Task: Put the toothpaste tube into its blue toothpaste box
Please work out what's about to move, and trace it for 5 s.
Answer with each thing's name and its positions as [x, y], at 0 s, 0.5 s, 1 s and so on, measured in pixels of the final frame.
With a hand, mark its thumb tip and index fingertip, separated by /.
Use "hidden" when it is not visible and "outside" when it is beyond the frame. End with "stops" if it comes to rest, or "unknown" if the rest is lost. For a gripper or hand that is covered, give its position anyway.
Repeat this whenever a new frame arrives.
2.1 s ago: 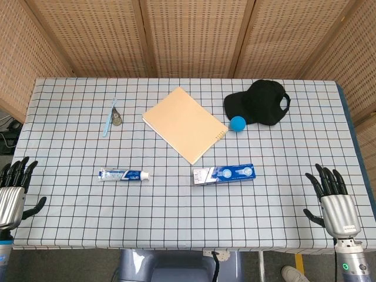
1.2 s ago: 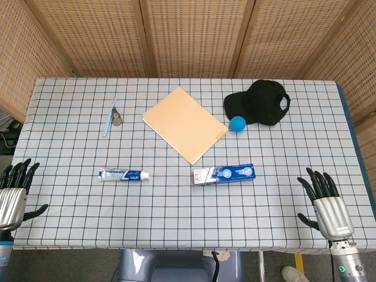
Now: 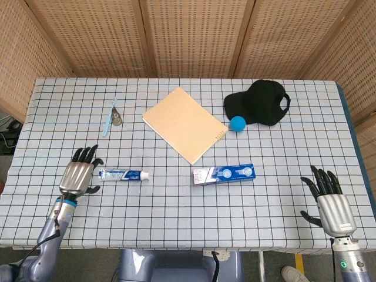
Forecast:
toothpaste tube: [124, 175] [124, 175] [124, 175] [123, 173] [117, 164] [111, 160] [107, 161] [105, 160] [107, 161] [106, 162] [117, 159]
blue toothpaste box: [224, 175] [224, 175] [224, 175] [224, 175] [224, 175] [224, 175] [224, 175] [224, 175] [223, 176] [221, 180] [207, 180]
left robot hand: [99, 187]/[103, 163] [118, 183]/[121, 164] [121, 183]/[124, 166] [120, 178]/[122, 167] [113, 169]/[114, 159] [108, 166]/[108, 156] [103, 166]/[104, 156] [101, 166]/[102, 156] [103, 166]/[104, 157] [103, 166]/[104, 157] [111, 164]/[113, 154]
right robot hand: [301, 211]/[301, 177] [302, 211]/[303, 177] [303, 211]/[304, 176] [300, 212]/[300, 179] [291, 216]/[287, 185] [268, 209]/[261, 179] [247, 200]/[239, 172] [240, 190]/[232, 162] [234, 191]/[228, 165] [230, 191]/[226, 170] [217, 191]/[214, 169]

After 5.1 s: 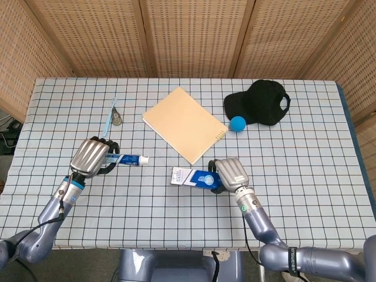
toothpaste tube: [120, 159] [126, 147] [132, 143] [129, 141] [130, 143] [138, 143] [145, 140] hidden hidden hidden hidden
blue toothpaste box: [203, 179] [192, 169] [189, 159] [192, 157] [192, 157] [190, 157] [188, 153] [193, 144] [203, 140] [219, 150] [233, 171]
left robot hand: [115, 163]/[117, 153] [118, 152]/[120, 141] [123, 146]/[127, 136] [121, 145]/[125, 135] [123, 146]/[126, 137] [131, 146]/[135, 136] [149, 138]/[156, 126] [169, 129]/[183, 109] [170, 130]/[189, 103] [139, 145]/[156, 114] [115, 168]/[127, 138]
right robot hand: [212, 190]/[210, 168] [202, 181]/[200, 159] [199, 170]/[197, 147] [201, 168]/[200, 146] [201, 168]/[200, 146] [198, 169]/[198, 146] [194, 166]/[196, 144] [195, 159]/[200, 137] [204, 155]/[211, 133] [223, 163]/[226, 142] [239, 182]/[239, 162]

